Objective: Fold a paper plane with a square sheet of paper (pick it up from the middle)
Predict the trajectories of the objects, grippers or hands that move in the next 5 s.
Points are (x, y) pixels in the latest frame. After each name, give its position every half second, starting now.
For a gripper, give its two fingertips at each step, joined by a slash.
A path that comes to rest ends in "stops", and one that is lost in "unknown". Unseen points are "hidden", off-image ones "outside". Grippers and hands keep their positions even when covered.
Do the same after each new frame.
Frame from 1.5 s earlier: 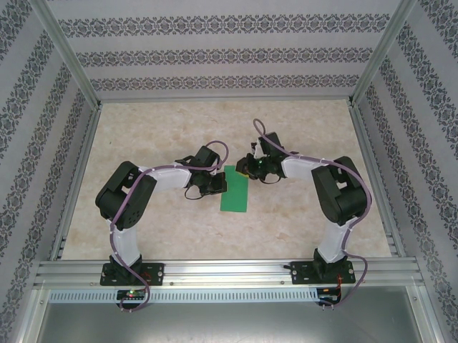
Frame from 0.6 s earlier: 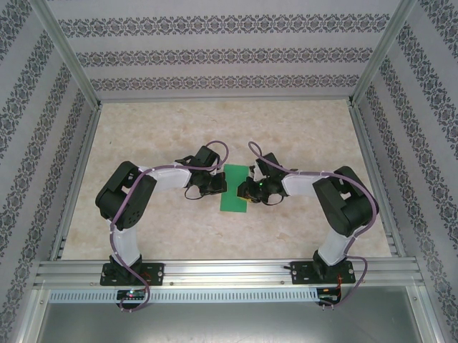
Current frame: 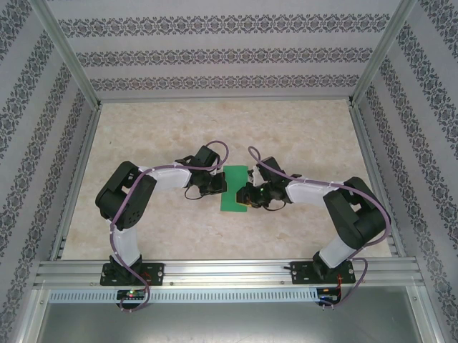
robot's left gripper: (224, 191)/(225, 191) (223, 191)/(225, 191) (216, 184)/(225, 182) (213, 192)/(222, 190) (213, 194)/(223, 191) (213, 194)/(223, 191) (214, 196)/(223, 193) (215, 198)/(224, 195) (217, 203)/(226, 200) (221, 201)/(229, 198) (225, 193)/(232, 189)
robot's right gripper: (236, 201)/(239, 203) (240, 203)/(245, 205) (243, 189)/(250, 191) (240, 193)/(247, 195) stops

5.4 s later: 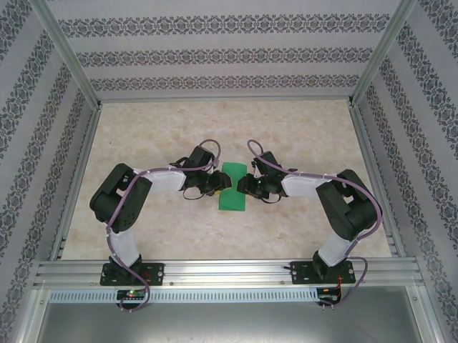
robot's left gripper: (223, 190)/(230, 186) (228, 189)/(231, 187) (229, 188)/(231, 186) (230, 187)/(232, 186) (230, 187)/(232, 186) (230, 188)/(232, 187) (226, 187)/(231, 184) (212, 181)/(225, 174) (215, 190)/(220, 188) (221, 200)/(224, 199) (227, 203)/(229, 203)
robot's right gripper: (238, 190)/(245, 192) (238, 187)/(245, 189) (226, 201)/(237, 198) (218, 207)/(230, 199) (221, 205)/(230, 197) (227, 203)/(229, 201) (226, 202)/(226, 202) (229, 196)/(229, 196) (236, 196)/(236, 196) (238, 196)/(238, 196) (242, 194)/(242, 194)

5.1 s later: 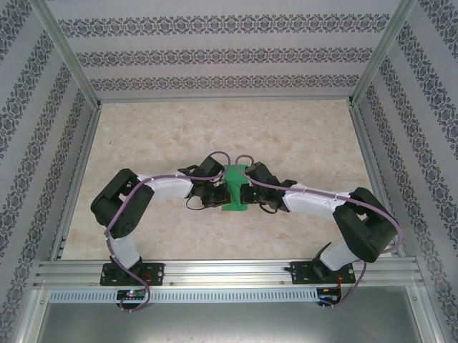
robot's left gripper: (227, 203)/(229, 203) (227, 203)/(229, 203) (227, 203)/(229, 203) (228, 203)/(229, 203) (228, 203)/(229, 203) (228, 203)/(229, 203) (227, 203)/(229, 203) (227, 203)/(229, 202) (231, 187)/(234, 186) (232, 186)/(235, 184) (235, 186)/(238, 184)

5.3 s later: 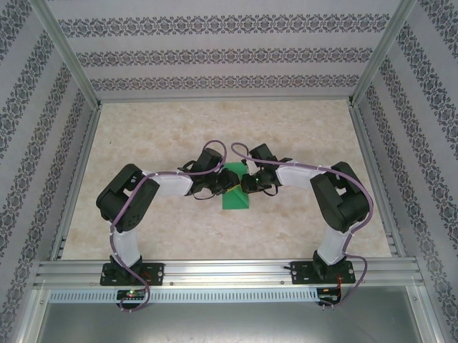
robot's right gripper: (243, 189)/(245, 188) (243, 187)/(245, 187) (243, 187)/(245, 186) (241, 187)/(245, 186) (243, 182)/(246, 182) (236, 198)/(237, 198) (241, 203)/(242, 203) (242, 203)/(244, 203) (243, 203)/(244, 204) (245, 204)/(246, 204) (249, 207)/(250, 207)

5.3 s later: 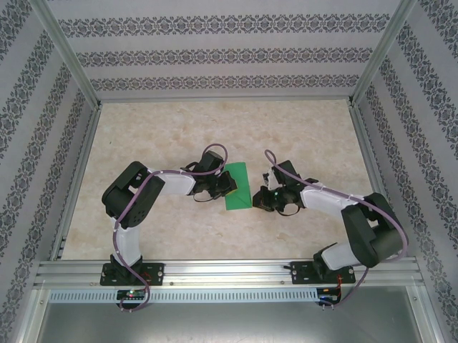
robot's left gripper: (234, 190)/(235, 189) (234, 189)/(235, 188) (234, 189)/(235, 188) (234, 189)/(235, 188) (235, 188)/(237, 187) (240, 193)/(241, 192) (238, 194)/(238, 194) (229, 188)/(230, 187) (219, 182)/(220, 181) (226, 177)/(227, 176) (234, 191)/(236, 191)
robot's right gripper: (252, 205)/(253, 206) (241, 203)/(242, 203) stops

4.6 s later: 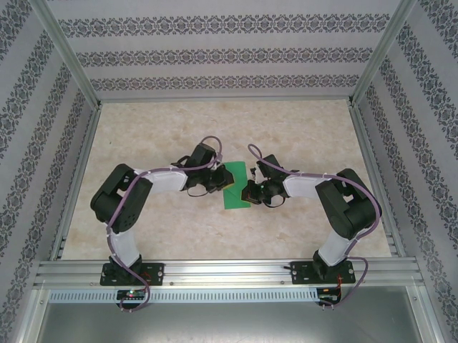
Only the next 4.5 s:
robot's right gripper: (241, 200)/(242, 200) (241, 201)/(242, 201) (235, 195)/(236, 196) (238, 199)/(239, 199) (246, 206)/(247, 206) (248, 194)/(255, 196) (245, 192)/(252, 194) (243, 192)/(250, 195) (242, 192)/(249, 194) (239, 190)/(245, 192)

